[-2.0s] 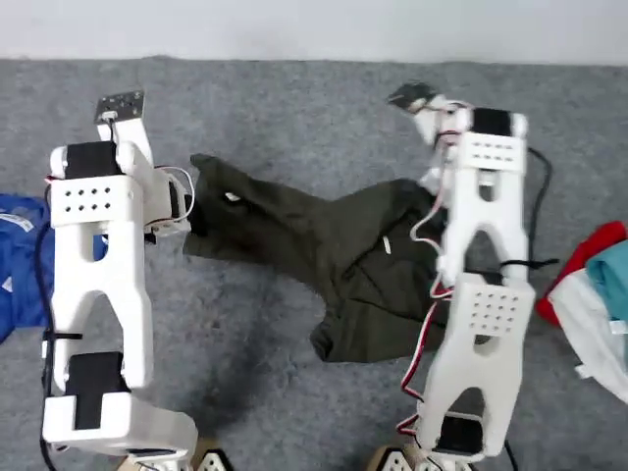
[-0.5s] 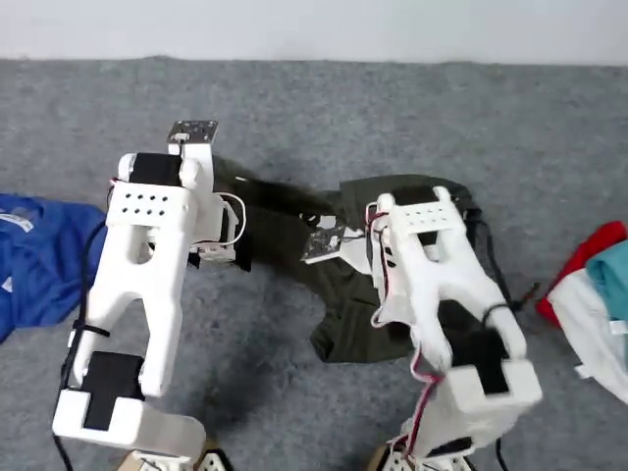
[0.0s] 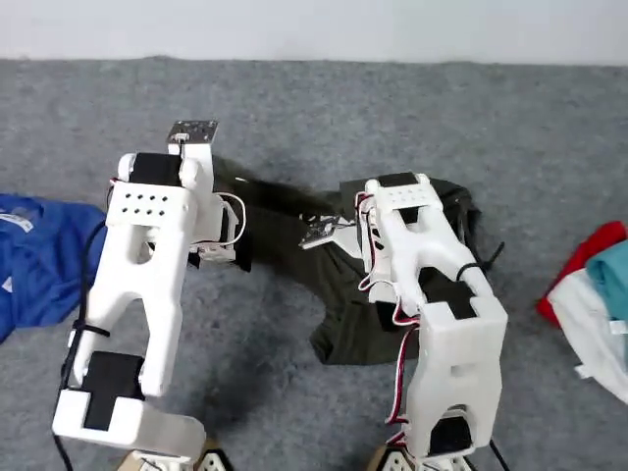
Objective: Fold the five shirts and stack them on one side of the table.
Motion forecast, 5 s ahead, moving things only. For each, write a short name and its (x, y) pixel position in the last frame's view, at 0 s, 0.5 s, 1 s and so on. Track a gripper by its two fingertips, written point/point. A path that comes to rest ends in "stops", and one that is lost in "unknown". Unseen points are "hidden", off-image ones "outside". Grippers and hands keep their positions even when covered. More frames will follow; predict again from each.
dark green printed T-shirt: (353, 262) (381, 268) (385, 276) (389, 285) (390, 285) (395, 282) (406, 269) (413, 263) stops
left gripper: (249, 271)/(203, 269) (249, 271)/(203, 269) (249, 271)/(203, 269) (249, 271)/(203, 269) (249, 271)/(203, 269) (247, 295)/(199, 292) (250, 288)/(201, 286) (270, 238)/(223, 240) (314, 221)/(272, 221) (327, 212)/(301, 212) (314, 211)/(304, 211)
right gripper: (389, 327)/(394, 318) (447, 334)/(454, 325) (449, 312)/(460, 293) (451, 289)/(465, 261) (406, 254)/(419, 235) (413, 236)/(421, 227) (456, 210)/(467, 203) (483, 210)/(501, 203) (555, 221)/(580, 220) (577, 223)/(605, 224) (563, 224)/(590, 224)

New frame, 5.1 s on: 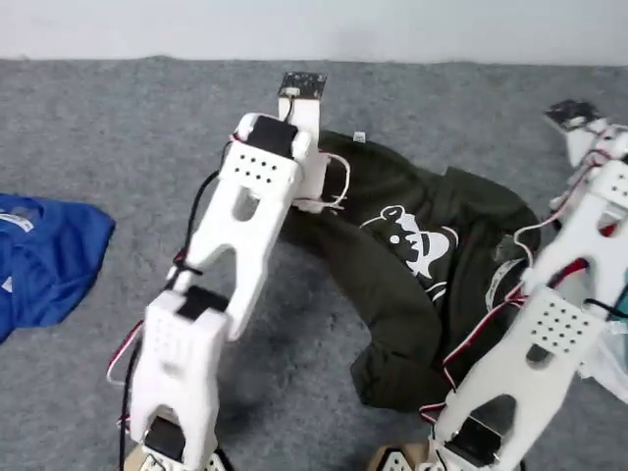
dark green printed T-shirt: (408, 263) (396, 271) (385, 275) (380, 277) (380, 277) (380, 277) (380, 277) (380, 277) (380, 276) stops
left gripper: (310, 212)/(303, 212) (224, 285)/(216, 284) (203, 323)/(192, 320) (209, 259)/(149, 263) (158, 258)/(102, 270) (151, 259)/(96, 273) (151, 259)/(96, 273) (151, 259)/(96, 273) (152, 261)/(97, 275) (154, 267)/(99, 280) (157, 273)/(102, 285)
right gripper: (559, 226)/(587, 225) (473, 285)/(499, 267) (459, 282)/(488, 264) (457, 265)/(489, 253) (442, 231)/(472, 219) (446, 218)/(470, 207) (445, 217)/(461, 207) (458, 208)/(471, 201) (473, 196)/(489, 193) (463, 200)/(477, 196) (452, 204)/(465, 199)

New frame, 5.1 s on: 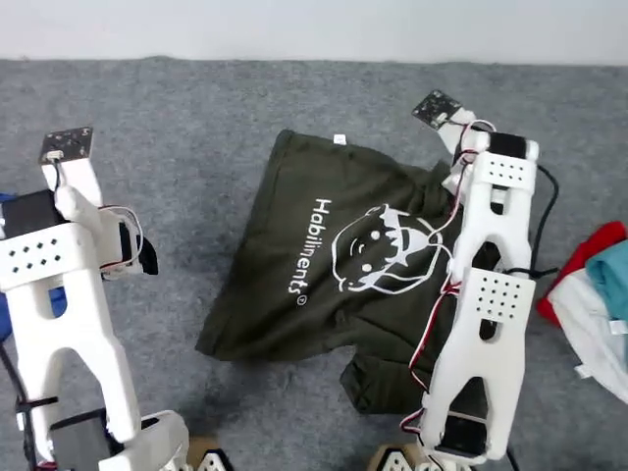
dark green printed T-shirt: (383, 272) (384, 271) (385, 271) (385, 271) (385, 271) (385, 271) (385, 271) (385, 271) (385, 271) (400, 259) (409, 254)
left gripper: (157, 274)/(102, 287) (157, 274)/(102, 287) (157, 274)/(102, 287) (157, 274)/(102, 287) (157, 274)/(102, 287) (161, 283)/(109, 292) (163, 289)/(114, 296) (163, 289)/(114, 296) (163, 289)/(114, 296) (163, 289)/(114, 296) (197, 244)/(144, 253)
right gripper: (450, 205)/(463, 199) (443, 208)/(461, 199) (436, 211)/(459, 199) (432, 213)/(458, 201) (440, 201)/(466, 190) (440, 202)/(465, 193) (445, 203)/(462, 195) (449, 204)/(461, 198) (451, 205)/(459, 200) (475, 183)/(483, 180) (482, 182)/(492, 180)

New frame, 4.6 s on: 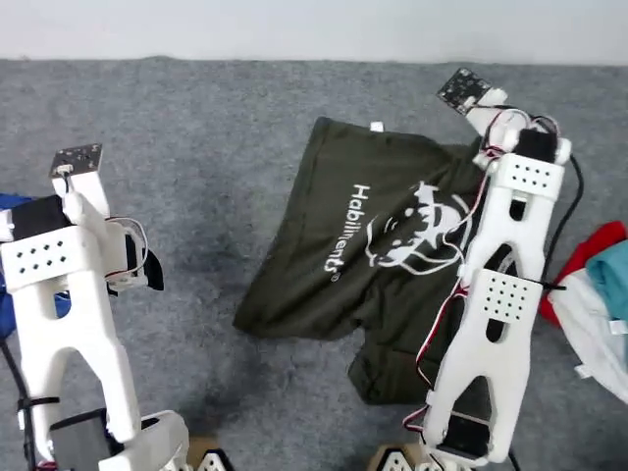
dark green printed T-shirt: (404, 256) (410, 253) (410, 253) (408, 253) (376, 255) (345, 255) stops
left gripper: (163, 289)/(114, 296) (206, 233)/(151, 242) (326, 230)/(284, 225) (312, 234)/(283, 228) (256, 237)/(231, 234) (198, 230)/(167, 232) (170, 204)/(121, 219) (173, 230)/(120, 245) (174, 232)/(121, 246) (173, 231)/(120, 246) (174, 237)/(121, 252)
right gripper: (481, 178)/(489, 175) (483, 184)/(493, 182) (511, 181)/(542, 184) (526, 186)/(556, 190) (505, 196)/(535, 197) (461, 196)/(491, 193) (390, 198)/(418, 183) (383, 206)/(410, 192) (383, 208)/(408, 194) (387, 208)/(402, 199) (398, 202)/(406, 196)

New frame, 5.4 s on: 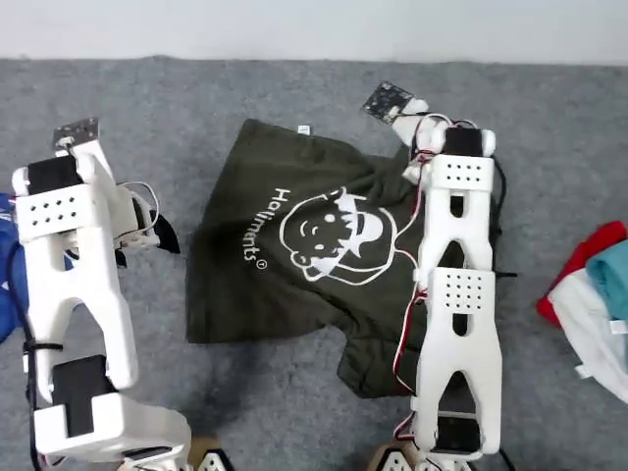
left gripper: (180, 253)/(127, 268) (180, 253)/(127, 268) (180, 253)/(127, 268) (180, 253)/(127, 268) (180, 254)/(127, 268) (181, 256)/(128, 271) (192, 263)/(138, 275) (231, 273)/(173, 274) (234, 277)/(177, 277) (232, 291)/(178, 290) (214, 300)/(162, 302)
right gripper: (413, 192)/(421, 186) (437, 187)/(446, 182) (429, 191)/(440, 184) (421, 194)/(434, 186) (444, 184)/(456, 178) (463, 183)/(479, 178) (476, 193)/(501, 189) (472, 232)/(499, 218) (428, 359)/(444, 326) (413, 374)/(427, 343) (399, 371)/(412, 342)

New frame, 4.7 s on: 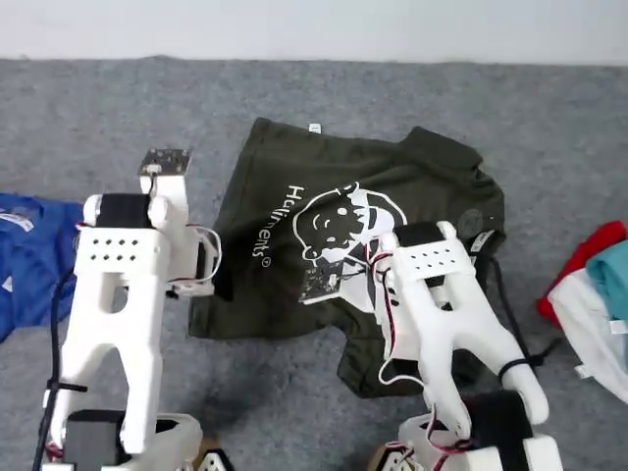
left gripper: (232, 300)/(180, 299) (203, 299)/(150, 303) (197, 299)/(144, 304) (197, 299)/(144, 304) (197, 299)/(144, 304) (197, 299)/(144, 304) (197, 299)/(144, 304) (208, 315)/(154, 313) (213, 357)/(162, 332) (206, 355)/(170, 333) (198, 341)/(178, 328)
right gripper: (405, 377)/(419, 345) (395, 368)/(407, 340) (388, 352)/(396, 337) (388, 345)/(398, 328) (398, 379)/(409, 353) (398, 396)/(408, 369) (388, 396)/(398, 373) (398, 381)/(408, 356) (408, 350)/(421, 323) (409, 353)/(420, 329) (406, 364)/(416, 345)

